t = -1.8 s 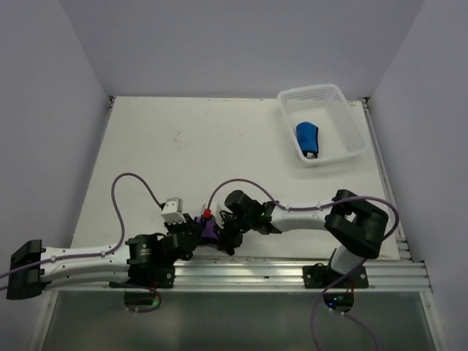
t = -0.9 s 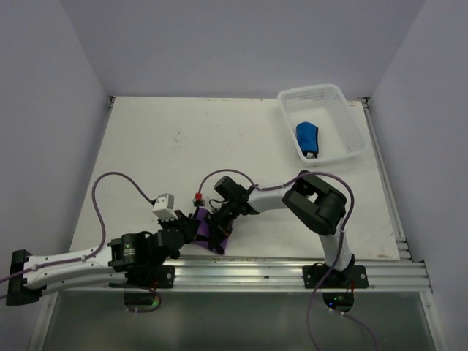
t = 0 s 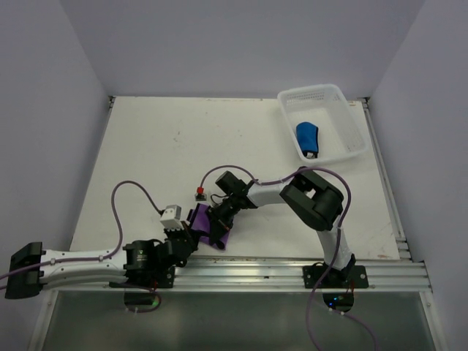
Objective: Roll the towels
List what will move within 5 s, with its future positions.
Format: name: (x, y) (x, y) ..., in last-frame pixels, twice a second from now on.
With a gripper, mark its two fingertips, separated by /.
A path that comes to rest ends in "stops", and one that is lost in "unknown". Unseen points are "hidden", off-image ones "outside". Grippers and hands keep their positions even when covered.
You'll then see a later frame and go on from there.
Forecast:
robot's right gripper: (211, 243)/(211, 242) (212, 241)/(213, 239) (218, 226)/(219, 223) (224, 245)/(226, 237) (221, 246)/(223, 237) (216, 242)/(218, 234) (216, 250)/(218, 242) (216, 249)/(219, 240) (218, 244)/(220, 241) (220, 241)/(220, 240) (215, 243)/(215, 243)

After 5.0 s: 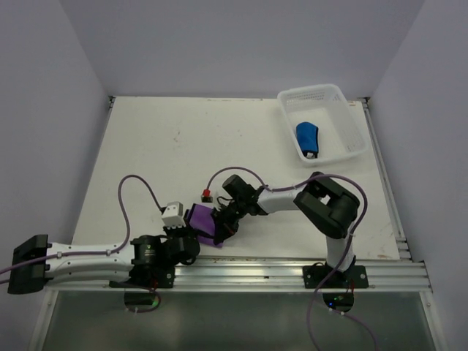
robot's left gripper: (195, 230)/(197, 230) (201, 225)/(201, 225) (203, 231)/(203, 231) (203, 233)/(203, 233) (204, 233)/(204, 233) (204, 233)/(204, 233) (204, 234)/(204, 234) (203, 234)/(203, 234) (202, 234)/(202, 234) (204, 228)/(204, 228) (201, 223)/(201, 223)
robot's right gripper: (215, 243)/(215, 243) (215, 242)/(215, 242) (217, 242)/(217, 242) (217, 242)/(218, 240) (224, 227)/(230, 218) (223, 250)/(224, 233) (211, 239)/(211, 235) (209, 246)/(210, 238) (207, 243)/(208, 238) (206, 238)/(206, 235) (206, 239)/(207, 237)

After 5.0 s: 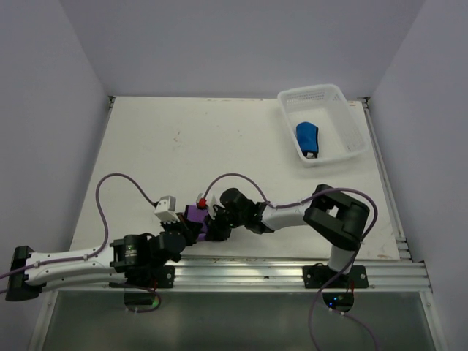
purple towel: (204, 223) (208, 225) (214, 226) (218, 224) (219, 223) (219, 223) (220, 224) (221, 224) (223, 224) stops
robot's left gripper: (201, 223)/(201, 223) (203, 225)/(203, 225) (210, 230)/(210, 230) (210, 235)/(210, 235) (209, 235)/(209, 235) (210, 232)/(210, 232) (210, 234)/(210, 234) (211, 232)/(211, 232) (212, 230)/(212, 230) stops
robot's right gripper: (206, 239)/(207, 237) (211, 239)/(212, 238) (216, 236)/(217, 236) (220, 235)/(221, 235) (221, 233)/(221, 233) (221, 233)/(222, 234) (222, 234)/(223, 234) (225, 234)/(226, 235) (226, 235)/(227, 236) (227, 229)/(231, 229) (234, 214)/(234, 213)

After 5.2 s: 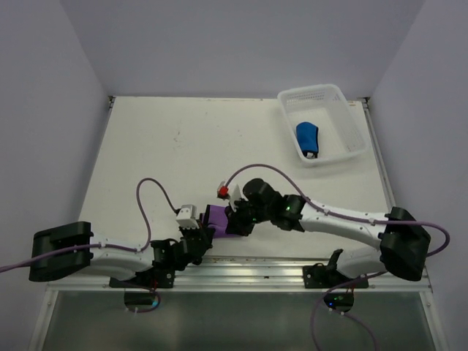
purple towel: (224, 222) (224, 221) (222, 220) (221, 220) (221, 219) (220, 218) (220, 218) (218, 216) (215, 216) (211, 223) (214, 227)
robot's right gripper: (227, 231)/(227, 230) (227, 243)/(228, 239) (224, 239)/(226, 233) (218, 239)/(219, 229) (221, 243)/(222, 231) (221, 241)/(221, 228) (220, 235)/(221, 223) (220, 231)/(220, 224) (215, 227)/(215, 225) (209, 235)/(210, 234) (213, 238)/(214, 238)

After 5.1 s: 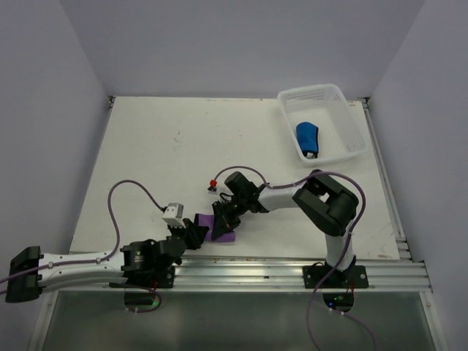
robot's right gripper: (213, 238)/(214, 238) (212, 238)/(214, 238) (212, 238)/(214, 238) (213, 237)/(216, 237) (217, 221)/(226, 219) (226, 243)/(226, 239) (219, 251)/(219, 245) (213, 248)/(213, 236) (214, 245)/(214, 233) (215, 240)/(215, 231) (213, 241)/(214, 229)

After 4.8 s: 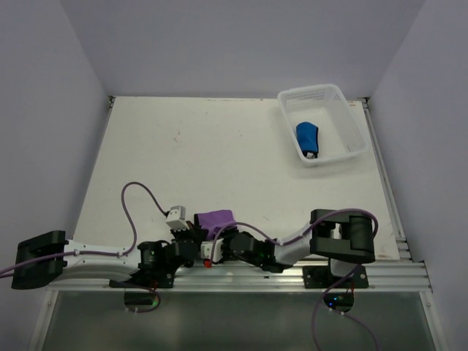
purple towel: (215, 224) (214, 224) (213, 223) (210, 225) (210, 233) (211, 240) stops
robot's right gripper: (213, 241)/(214, 229) (212, 238)/(212, 228) (210, 235)/(210, 233) (208, 234)/(209, 231) (210, 237)/(210, 235) (207, 245)/(208, 244) (208, 241)/(209, 240) (207, 240)/(208, 240) (206, 236)/(211, 236) (215, 214)/(224, 212) (218, 241)/(219, 236)

